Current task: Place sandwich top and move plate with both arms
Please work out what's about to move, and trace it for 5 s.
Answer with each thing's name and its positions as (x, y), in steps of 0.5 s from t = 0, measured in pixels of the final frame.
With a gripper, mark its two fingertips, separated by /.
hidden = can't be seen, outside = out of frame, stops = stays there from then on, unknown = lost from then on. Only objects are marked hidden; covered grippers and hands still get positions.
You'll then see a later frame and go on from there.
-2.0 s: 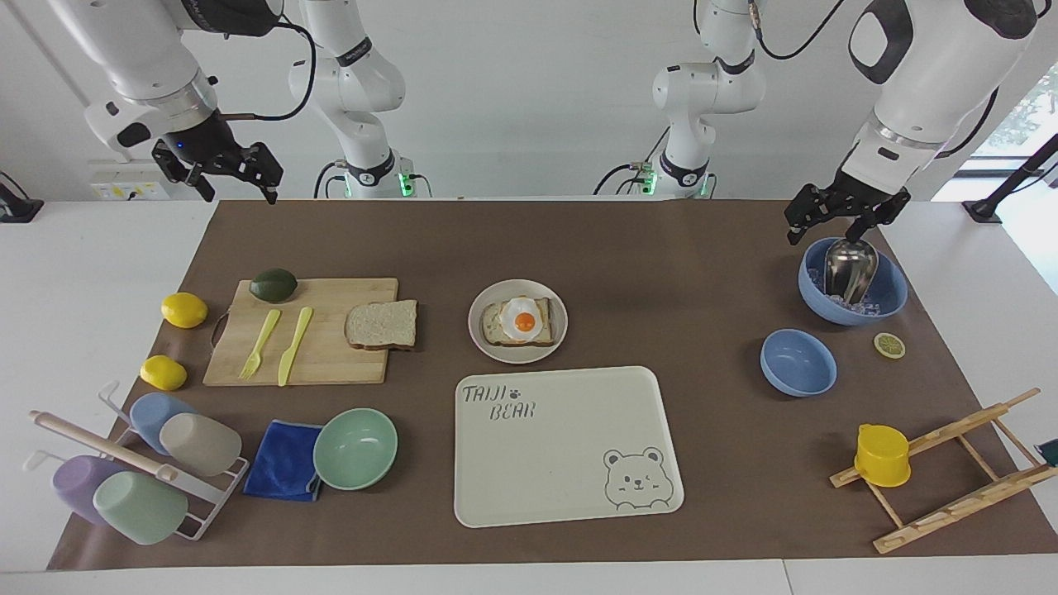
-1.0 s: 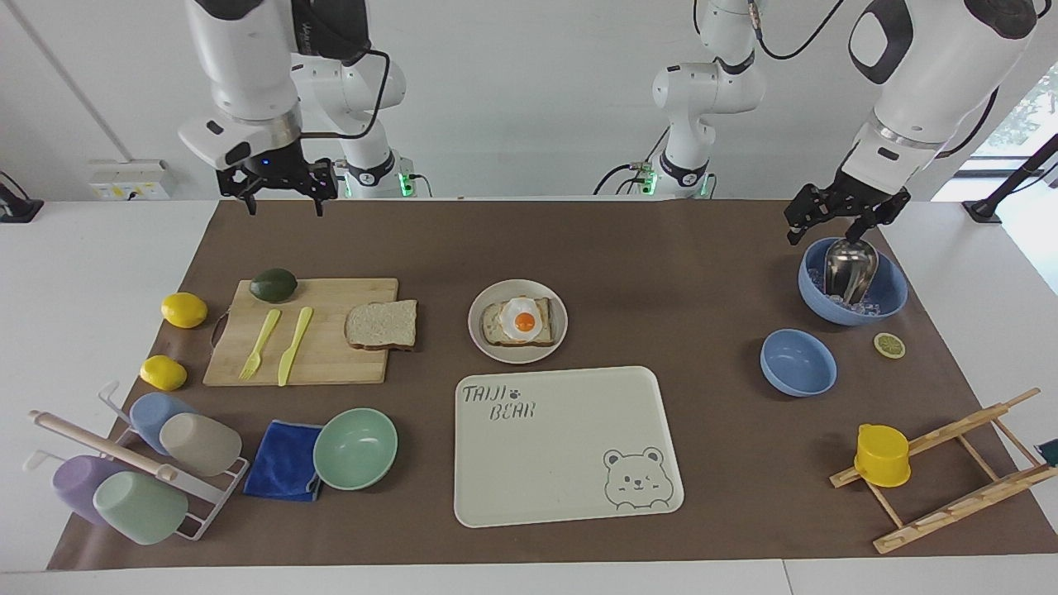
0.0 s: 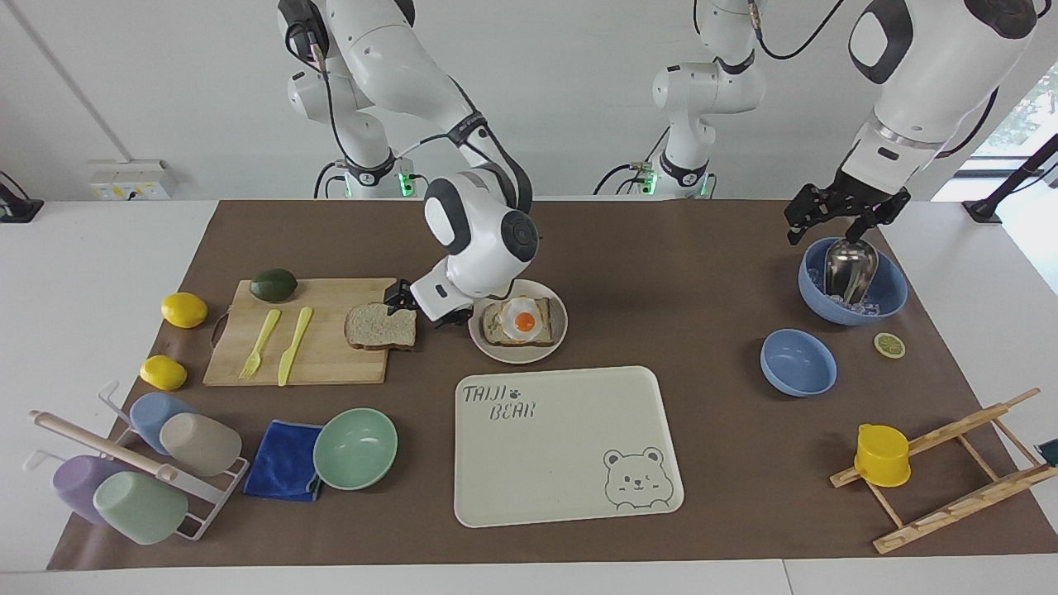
plain bread slice: (380, 324) (380, 324) (380, 324) (380, 324) (377, 325) (374, 325) (385, 321) (462, 297) (502, 303) (514, 313) (519, 314)
robot's right gripper: (391, 311)/(434, 324) (396, 320)/(437, 333) (391, 312)/(430, 324) (380, 310)/(419, 322) (375, 309)/(412, 320) (382, 312)/(395, 316) (394, 304)/(399, 306) (462, 279)/(466, 280) (505, 284)/(510, 285) (516, 298)/(520, 299) (518, 296)/(536, 300)

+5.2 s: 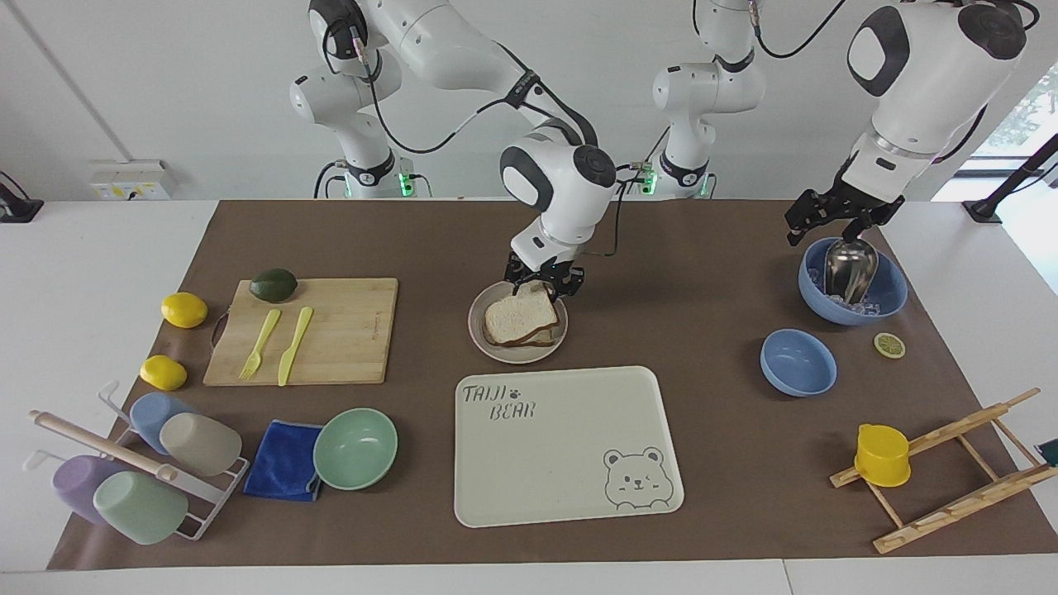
robot's left gripper: (795, 241)/(846, 238) (780, 250)/(829, 248) (718, 269)/(764, 268) (629, 305)/(671, 305) (581, 316)/(621, 316) (566, 315)/(604, 316) (558, 309)/(593, 314) (556, 311)/(586, 315) (555, 311)/(574, 314) (557, 312)/(569, 313) (557, 310)/(559, 311)
robot's right gripper: (516, 293)/(549, 301) (506, 290)/(552, 302) (383, 282)/(436, 289) (300, 227)/(356, 232) (294, 232)/(349, 237) (269, 234)/(325, 238) (224, 225)/(282, 228) (206, 230)/(264, 233) stops

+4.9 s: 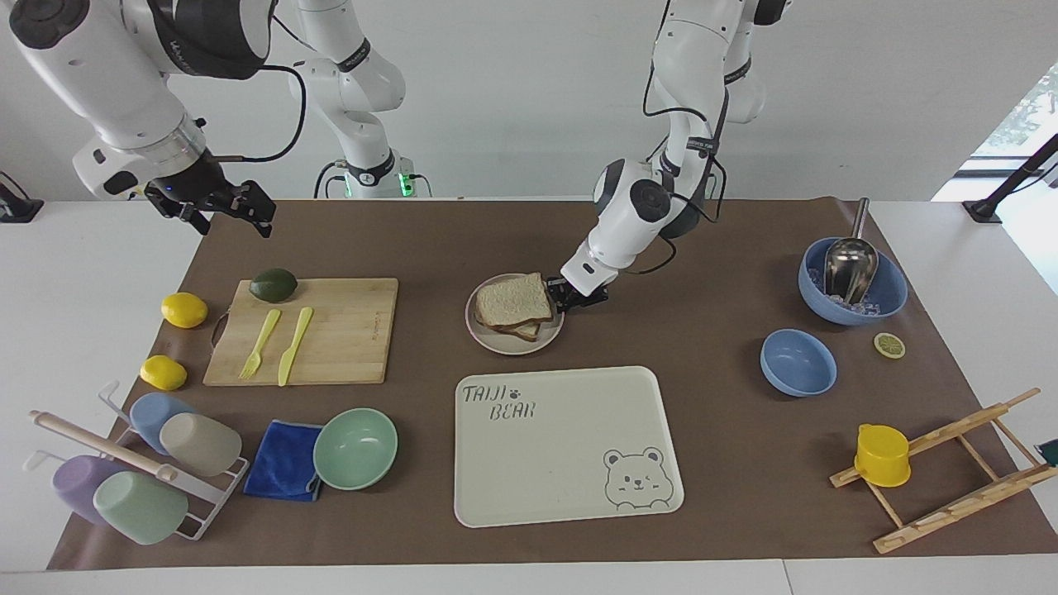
plain bread slice: (512, 301) (511, 298) (512, 294) (526, 312) (561, 362) (575, 404) (573, 415) stops
round white plate: (514, 314) (514, 314) (516, 311) (529, 329) (564, 380) (580, 422) (578, 434) stops
bread slice with fried egg: (512, 316) (511, 314) (512, 311) (526, 330) (559, 382) (575, 422) (573, 433) stops
robot's left gripper: (557, 311)/(559, 311) (558, 310)/(559, 311) (560, 306)/(561, 306) (578, 321)/(579, 321) (618, 367)/(620, 367) (631, 406)/(632, 405) (626, 414)/(628, 413) (615, 417)/(628, 415) (643, 420)/(681, 410) (728, 383)/(769, 371) (757, 322)/(805, 313)

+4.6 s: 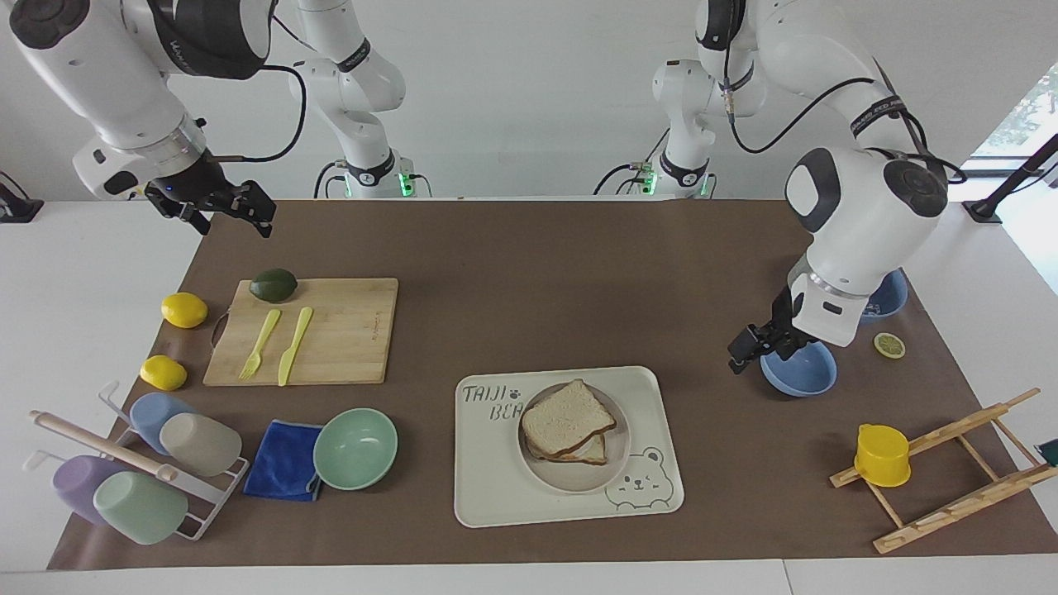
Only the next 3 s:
robot's left gripper: (737, 369)/(780, 356) (770, 305)/(820, 297) (791, 220)/(844, 217) (771, 224)/(824, 222) stops
robot's right gripper: (208, 230)/(266, 233) (208, 230)/(266, 233) (208, 230)/(266, 233) (209, 222)/(267, 225) (215, 209)/(277, 209) (243, 210)/(306, 207) (240, 212)/(303, 209)

